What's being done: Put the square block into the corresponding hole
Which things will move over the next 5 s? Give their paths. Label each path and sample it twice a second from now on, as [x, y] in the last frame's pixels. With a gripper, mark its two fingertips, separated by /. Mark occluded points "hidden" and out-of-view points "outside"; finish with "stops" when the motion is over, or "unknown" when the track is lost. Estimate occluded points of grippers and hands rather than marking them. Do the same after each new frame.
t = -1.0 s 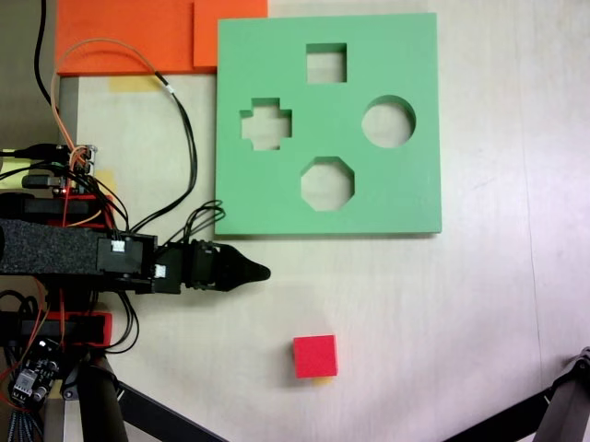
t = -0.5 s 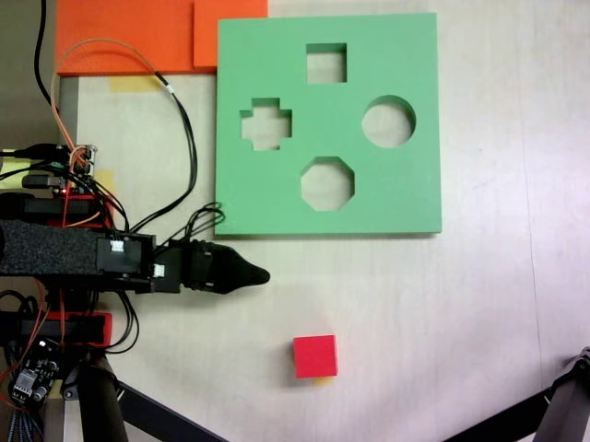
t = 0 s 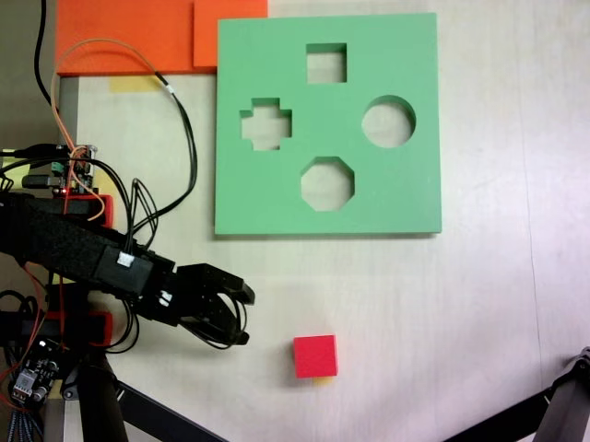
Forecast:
red square block: [315, 356] [315, 356] [315, 356] [315, 356] [315, 356] [312, 342] [302, 286] [315, 100] [312, 75] [317, 61] [327, 55]
gripper: [249, 338]/[252, 314] [233, 344]/[236, 316] [296, 403]/[288, 340] [308, 399]/[301, 338] [313, 399]/[308, 341] [307, 371]/[304, 337] [289, 311]/[292, 275] [307, 129]/[303, 94] [300, 95]/[302, 62] [320, 77]/[318, 43] [324, 79]/[321, 47]

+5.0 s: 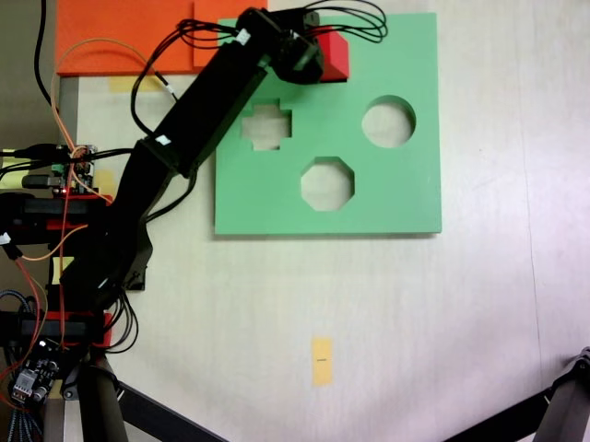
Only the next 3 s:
gripper: [324, 79]/[321, 47] [318, 77]/[315, 44] [325, 86]/[322, 49] [325, 91]/[319, 35] [323, 131]/[271, 102] [309, 203]/[281, 205] [276, 224]/[257, 225]

